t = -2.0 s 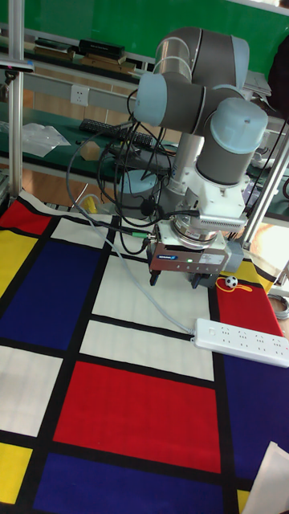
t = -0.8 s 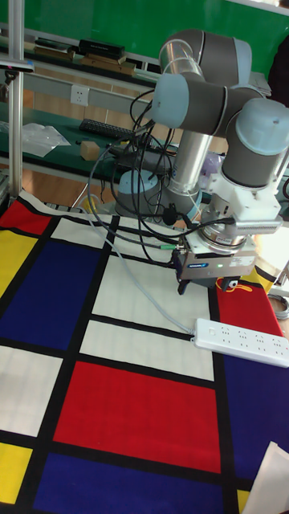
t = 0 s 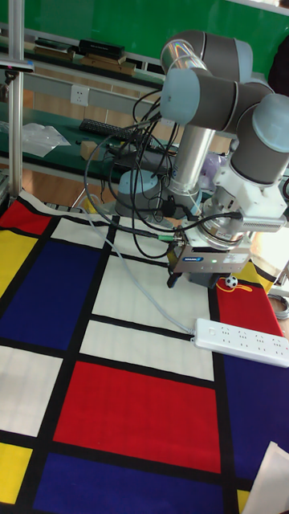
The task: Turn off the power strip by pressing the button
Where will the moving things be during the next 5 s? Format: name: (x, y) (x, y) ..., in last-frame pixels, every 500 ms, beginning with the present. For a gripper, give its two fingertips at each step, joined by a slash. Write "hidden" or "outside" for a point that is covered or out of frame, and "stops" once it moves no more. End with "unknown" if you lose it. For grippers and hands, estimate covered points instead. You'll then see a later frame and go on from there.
robot gripper: (170, 287)/(211, 287) (179, 298)/(219, 293) (182, 305)/(222, 298) (177, 306)/(219, 302) (182, 308)/(223, 306) (183, 311)/(225, 308) (181, 313)/(223, 309) (179, 315)/(222, 310) (178, 313)/(222, 309) (176, 305)/(220, 305) (174, 303)/(217, 304)

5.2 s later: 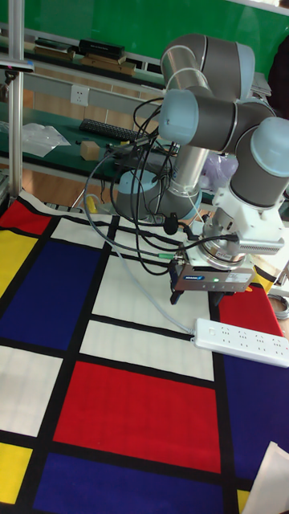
robot gripper: (173, 304)/(216, 304) (171, 305)/(212, 305) (168, 307)/(209, 306) (170, 307)/(208, 307) (177, 306)/(212, 308) (184, 305)/(217, 308) (190, 305)/(220, 309) (195, 306)/(223, 310) (199, 306)/(226, 311) (202, 309)/(228, 314) (203, 315)/(228, 320)

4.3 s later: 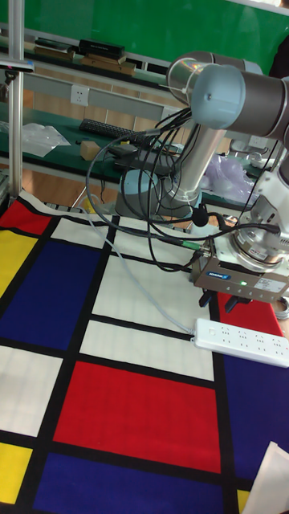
robot gripper: (202, 306)/(228, 312) (203, 312)/(228, 318) (203, 318)/(229, 324) (205, 324)/(230, 330) (208, 330)/(234, 335) (209, 332)/(235, 337) (211, 335)/(237, 339) (213, 337)/(239, 341) (213, 339)/(240, 343) stops

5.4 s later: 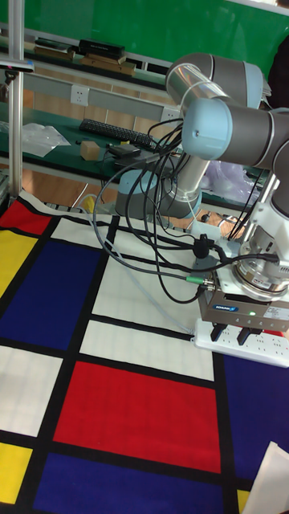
robot gripper: (214, 341)/(240, 345) (214, 338)/(240, 342) (213, 333)/(239, 337) (207, 321)/(232, 324) (201, 315)/(224, 318) (195, 314)/(217, 317) (191, 313)/(215, 316) (191, 312)/(221, 314) (191, 310)/(227, 312) (190, 310)/(229, 312) (186, 312)/(227, 314)

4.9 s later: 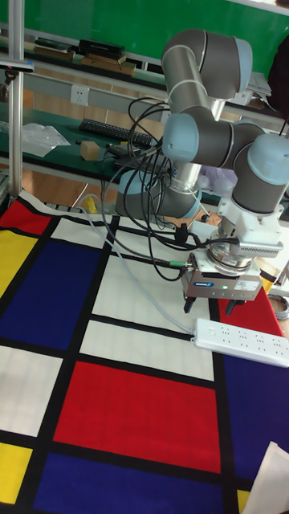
robot gripper: (187, 312)/(228, 314) (183, 311)/(224, 315) (180, 313)/(221, 318) (177, 316)/(218, 322) (174, 319)/(215, 325) (175, 322)/(214, 328) (176, 324)/(213, 331) (175, 324)/(213, 331) (175, 324)/(214, 332) (176, 324)/(212, 332) (177, 325)/(210, 332)

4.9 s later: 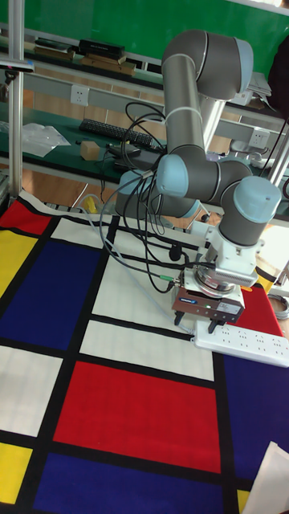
robot gripper: (177, 325)/(210, 332) (179, 326)/(210, 332) (181, 326)/(211, 332) (182, 326)/(212, 332) (179, 325)/(214, 332) (177, 324)/(215, 332) (177, 324)/(215, 332) (179, 326)/(214, 333) (182, 324)/(215, 329) (186, 317)/(219, 321) (189, 311)/(224, 312)

